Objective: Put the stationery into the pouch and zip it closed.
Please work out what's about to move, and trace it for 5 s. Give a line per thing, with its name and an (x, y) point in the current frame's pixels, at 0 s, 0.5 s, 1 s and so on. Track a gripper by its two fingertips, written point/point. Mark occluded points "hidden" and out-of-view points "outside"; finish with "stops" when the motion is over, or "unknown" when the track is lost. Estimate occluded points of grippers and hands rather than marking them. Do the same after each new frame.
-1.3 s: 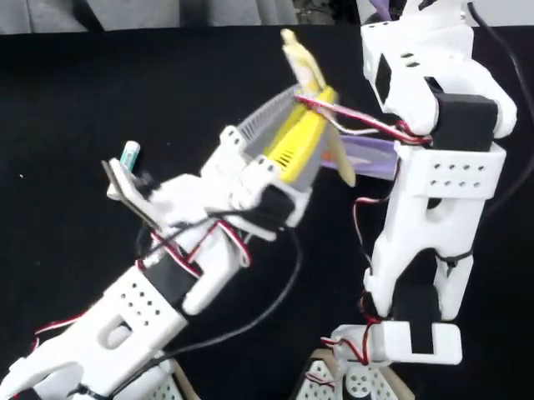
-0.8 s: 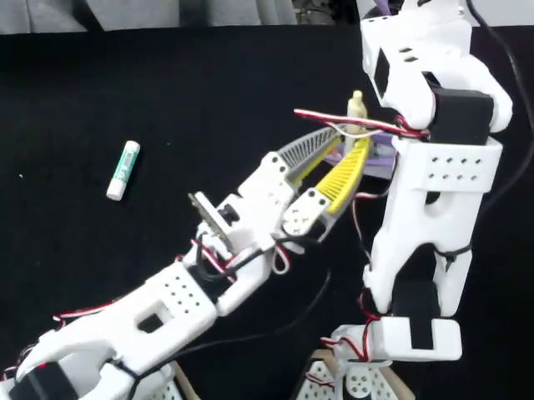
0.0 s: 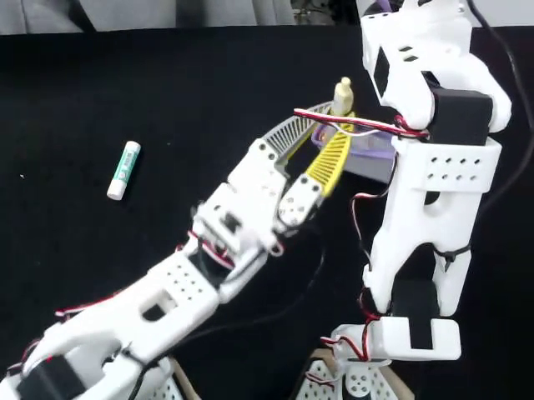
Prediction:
pale yellow pen: (341, 114) (352, 122) (363, 130) (372, 136) hidden hidden hidden hidden hidden hidden hidden
purple mesh zipper pouch: (380, 153) (383, 155) (386, 156) (389, 156) (390, 155) (390, 153) (389, 148) (389, 143) stops
pen with orange cap: (359, 150) hidden hidden hidden hidden hidden (377, 146) (379, 141) stops
left gripper: (333, 102)/(352, 114) (342, 111)/(362, 121) (350, 120)/(372, 128) (340, 118)/(362, 125) (252, 72)/(272, 77) (164, 27)/(182, 29) (91, 26)/(103, 23) (120, 98)/(145, 91) (119, 137)/(145, 130) (125, 145)/(148, 140) (136, 146)/(157, 143)

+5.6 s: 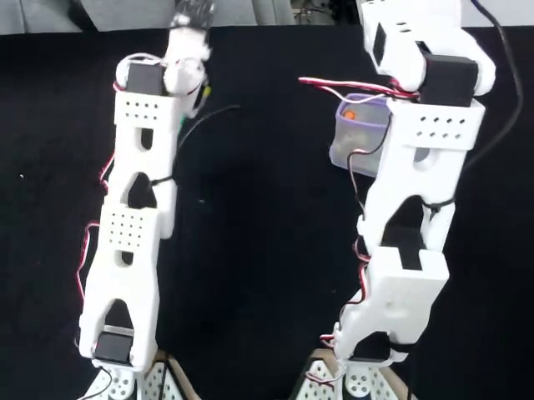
green and white glue stick: (183, 118) hidden (213, 71) (157, 97) (63, 142) (63, 149) (100, 147) (136, 144) (169, 144) (189, 152) (169, 139)
purple mesh zipper pouch: (385, 139) (385, 139) (385, 139) (344, 127) (277, 108) (275, 152) (275, 153) stops
pen with orange cap: (376, 139) (376, 139) (375, 139) hidden hidden (271, 171) (267, 167) (262, 162) (260, 159) (266, 158) (261, 159)
left gripper: (179, 102)/(203, 98) (220, 61)/(243, 60) (213, 51)/(246, 56) (130, 81)/(174, 80) (17, 125)/(68, 107) (17, 133)/(68, 116) (59, 132)/(104, 119) (102, 132)/(139, 122) (140, 133)/(172, 127) (160, 141)/(192, 138) (136, 130)/(164, 122)
right gripper: outside outside outside outside (243, 12)/(259, 7) (233, 18)/(249, 13) (248, 20)/(265, 15) (264, 21)/(280, 16) (277, 21)/(293, 17) stops

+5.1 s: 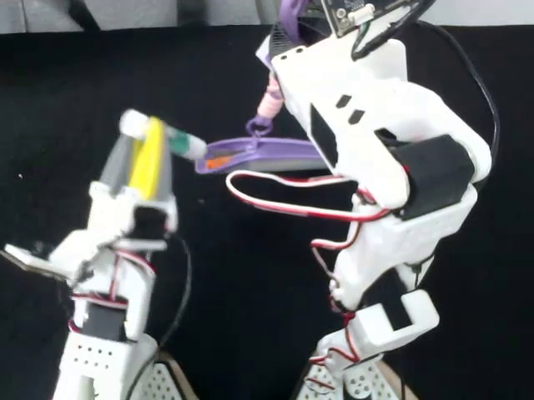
green and white glue stick: (164, 135) (197, 132) (230, 129) (261, 129) (292, 129) (267, 169) (259, 148) (262, 153) stops
purple mesh zipper pouch: (276, 156) (282, 156) (288, 156) (305, 150) (321, 145) (309, 152) (305, 140) stops
left gripper: (129, 127)/(156, 118) (167, 121)/(191, 112) (204, 116)/(226, 107) (240, 113)/(270, 102) (275, 110)/(315, 97) (38, 21)/(48, 18) (97, 82)/(103, 78) (196, 126)/(204, 123) (223, 112)/(232, 109) (203, 118)/(212, 114) (219, 143)/(228, 140)
right gripper: (279, 19)/(296, 15) (279, 20)/(296, 16) (279, 22)/(295, 17) (299, 16)/(316, 12) (319, 11)/(337, 7) (312, 17)/(329, 12) stops

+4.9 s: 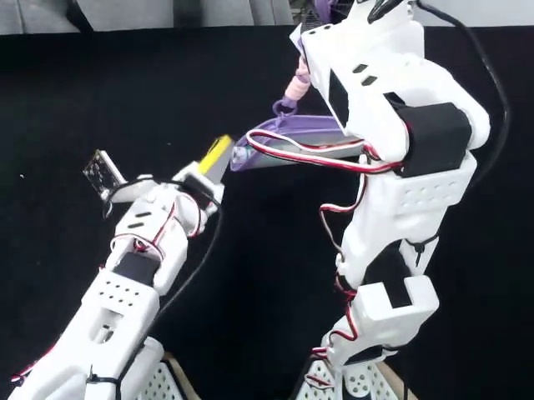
pale yellow pen: (317, 154) (317, 154) (317, 154) (317, 154) (317, 154) (317, 154) (322, 151) (328, 148) (330, 140) hidden hidden
green and white glue stick: (262, 153) (262, 153) (262, 153) (262, 153) (263, 153) (264, 152) (274, 150) (284, 148) (292, 138) (297, 132) hidden
purple mesh zipper pouch: (306, 143) (306, 143) (306, 143) (306, 143) (307, 143) (307, 143) (313, 142) (319, 141) (318, 134) (316, 125) (289, 105)
pen with orange cap: hidden hidden hidden hidden hidden hidden hidden hidden hidden (309, 138) (281, 108)
left gripper: (219, 139)/(229, 136) (217, 157)/(225, 155) (219, 148)/(227, 145) (221, 139)/(229, 137) (223, 144)/(231, 141) (224, 148)/(232, 145) (236, 148)/(244, 145) (248, 148)/(256, 145) (237, 130)/(245, 126) (139, 124)/(161, 104) (172, 147)/(201, 127)

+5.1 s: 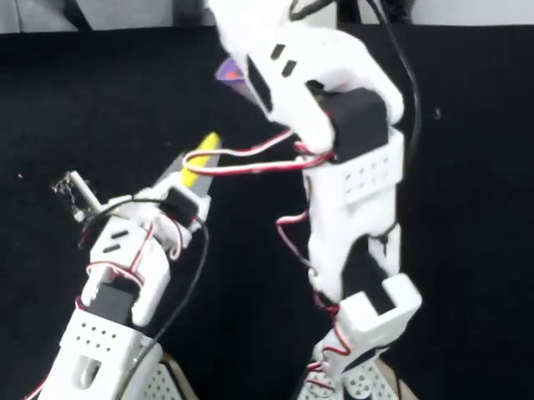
pale yellow pen: hidden (238, 153) (224, 140) (210, 163) hidden (213, 156) (233, 155) (255, 155) (269, 157) (283, 160) (285, 160)
green and white glue stick: hidden (214, 138) (201, 115) (193, 147) (181, 154) (180, 140) (199, 127) (229, 134) (261, 150) (294, 167) (300, 171)
purple mesh zipper pouch: (282, 100) (244, 121) (213, 123) (204, 147) (194, 149) (191, 139) (217, 137) (247, 144) (268, 152) (290, 160) (295, 162)
pen with orange cap: (274, 100) (235, 136) (206, 128) (196, 162) (187, 167) (186, 155) (202, 140) (231, 141) (260, 153) (290, 166) (296, 168)
left gripper: (184, 152)/(214, 133) (239, 161)/(263, 168) (214, 149)/(245, 148) (221, 157)/(254, 162) (208, 150)/(235, 158) (164, 139)/(194, 135) (150, 127)/(185, 119) (189, 136)/(224, 135) (245, 160)/(281, 166) (301, 184)/(337, 197) (311, 191)/(347, 205)
right gripper: outside (145, 0)/(163, 0) outside (148, 0)/(166, 0) (135, 0)/(154, 0) (140, 0)/(160, 0) (200, 0)/(229, 0) (251, 1)/(282, 0) (280, 3)/(305, 0) (310, 5)/(328, 0) (312, 3)/(329, 0)

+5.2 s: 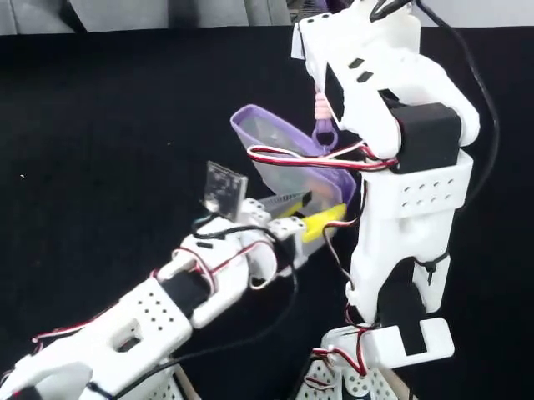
pale yellow pen: (285, 160) (284, 162) (284, 162) (285, 160) (293, 167) (302, 176) (276, 181) (244, 189) (247, 187) (250, 186) (253, 184)
green and white glue stick: (300, 171) (300, 179) (300, 182) (300, 179) (301, 176) (303, 174) (274, 176) (244, 180) (246, 178) (249, 175) (251, 173)
purple mesh zipper pouch: (295, 162) (293, 164) (291, 165) (293, 162) (295, 160) (296, 157) (263, 156) (225, 160) (229, 159) (234, 158) (237, 157)
pen with orange cap: (296, 168) (294, 169) (293, 170) (294, 169) (300, 172) (306, 176) hidden (239, 173) (243, 173) (246, 173) (249, 173)
left gripper: (310, 192)/(345, 206) (280, 193)/(316, 211) (340, 223)/(364, 258) (364, 210)/(382, 246) (356, 213)/(377, 248) (343, 221)/(368, 257) (322, 220)/(349, 257) (299, 206)/(326, 238) (248, 185)/(281, 207) (198, 165)/(236, 176) (158, 148)/(199, 151)
right gripper: (310, 3)/(327, 0) (308, 2)/(325, 0) (291, 3)/(308, 0) (304, 2)/(320, 0) (299, 1)/(316, 0) (288, 0)/(306, 0) (228, 0)/(248, 0) (189, 0)/(209, 0) (202, 0)/(222, 0) (215, 0)/(235, 0) (226, 0)/(245, 0)

